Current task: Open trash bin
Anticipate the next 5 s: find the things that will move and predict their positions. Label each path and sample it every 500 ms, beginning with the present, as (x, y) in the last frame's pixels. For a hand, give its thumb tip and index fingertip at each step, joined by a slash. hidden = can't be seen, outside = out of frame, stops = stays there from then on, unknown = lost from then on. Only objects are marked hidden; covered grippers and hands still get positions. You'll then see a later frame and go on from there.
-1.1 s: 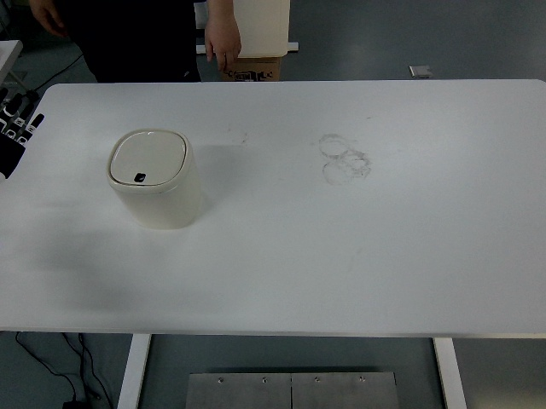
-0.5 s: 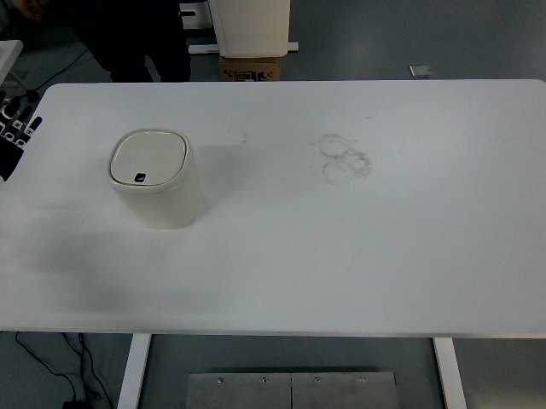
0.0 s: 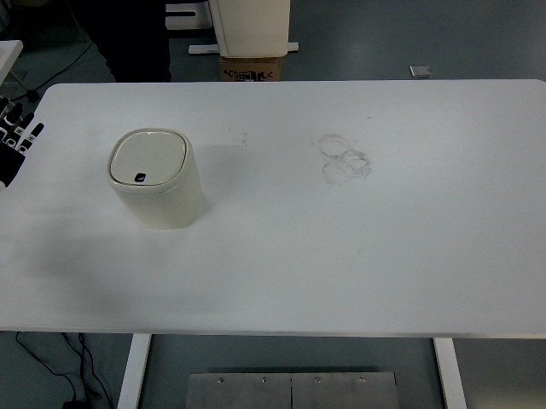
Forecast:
black and white robot hand: (43, 124)/(32, 113) (47, 126)/(38, 116) (45, 120)/(38, 107) (51, 101)/(48, 87) (71, 83)/(73, 70) (92, 99)/(87, 81) (116, 124)/(111, 100) (122, 156)/(122, 126) (112, 180)/(117, 145) (112, 193)/(120, 154) (121, 203)/(131, 163)

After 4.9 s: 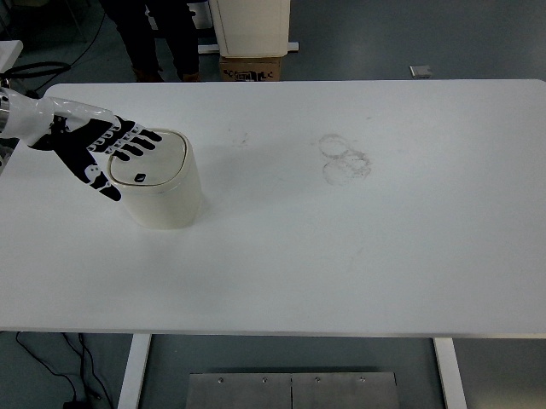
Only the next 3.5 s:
cream trash bin lid: (148, 158) (148, 158) (148, 148) (145, 112) stops
black and white robot hand: (119, 199)/(129, 159) (126, 210)/(137, 171) (127, 189)/(136, 153) (118, 101)/(122, 73) (75, 46)/(73, 27) (27, 61)/(19, 44) outside (33, 122)/(25, 110)

